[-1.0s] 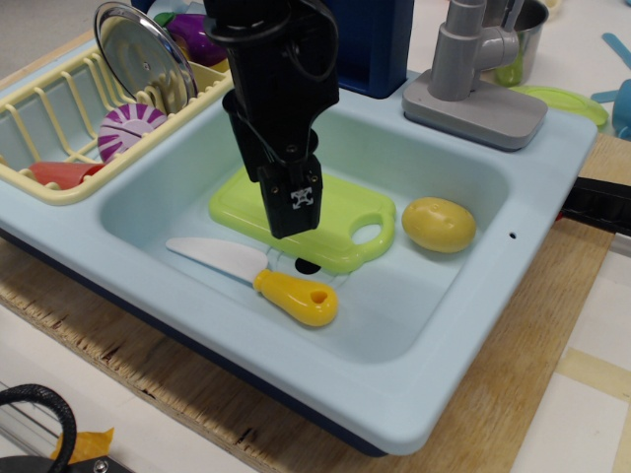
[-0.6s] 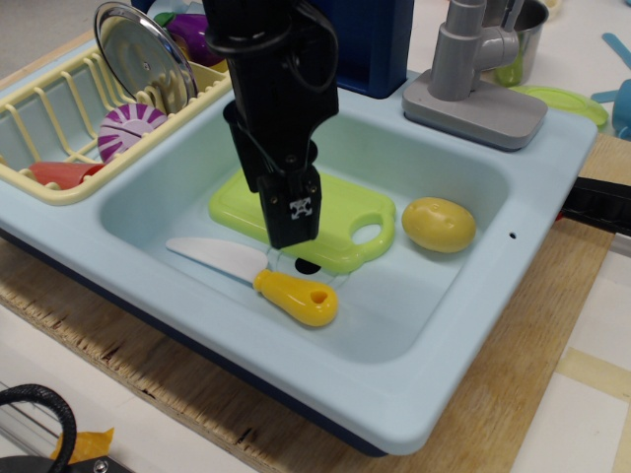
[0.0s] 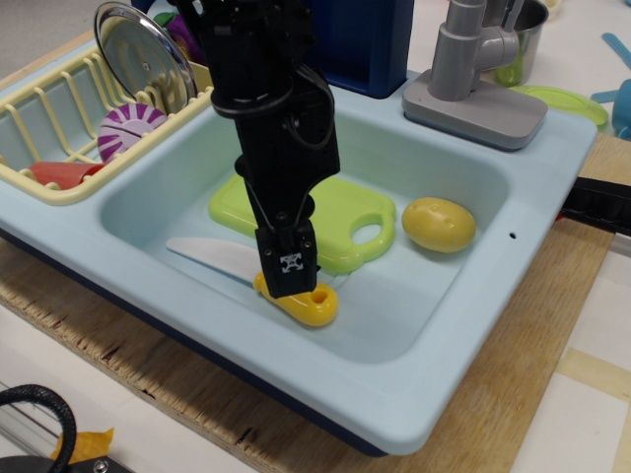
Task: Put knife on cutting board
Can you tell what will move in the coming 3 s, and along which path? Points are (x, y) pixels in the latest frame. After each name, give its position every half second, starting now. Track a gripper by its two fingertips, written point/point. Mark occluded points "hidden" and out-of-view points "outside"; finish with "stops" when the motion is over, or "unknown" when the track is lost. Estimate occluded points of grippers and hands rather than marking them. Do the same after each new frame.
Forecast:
toy knife with yellow handle: (262, 280) (255, 282) (248, 285) (244, 238) (240, 192) (267, 189) (286, 197)
black robot gripper: (293, 293)/(283, 254) (301, 309)/(290, 270) (309, 325)/(298, 287) (306, 267)/(300, 235) (303, 209)/(302, 183) (324, 201)/(321, 176) (337, 205)/(332, 181)

